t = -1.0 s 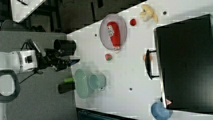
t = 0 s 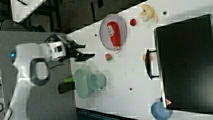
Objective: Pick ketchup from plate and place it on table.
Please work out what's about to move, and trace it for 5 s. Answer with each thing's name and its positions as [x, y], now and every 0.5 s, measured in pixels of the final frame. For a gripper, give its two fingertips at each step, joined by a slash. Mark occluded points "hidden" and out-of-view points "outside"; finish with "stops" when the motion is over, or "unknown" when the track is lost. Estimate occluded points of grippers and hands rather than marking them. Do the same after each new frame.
red ketchup bottle: [114, 35] [114, 35] [114, 35] [114, 34] [114, 32] [113, 34] [113, 35] [91, 36] [99, 50] [116, 67] [122, 67]
black robot gripper: [95, 55]/[86, 46] [106, 46]/[98, 43] [116, 39]/[109, 39] [118, 37]/[112, 37] [121, 34]/[114, 35] [120, 37]/[113, 37] [119, 39]/[112, 39] [99, 39]/[92, 40] [107, 54]/[100, 54] [122, 72]/[115, 70] [121, 71]/[113, 67]

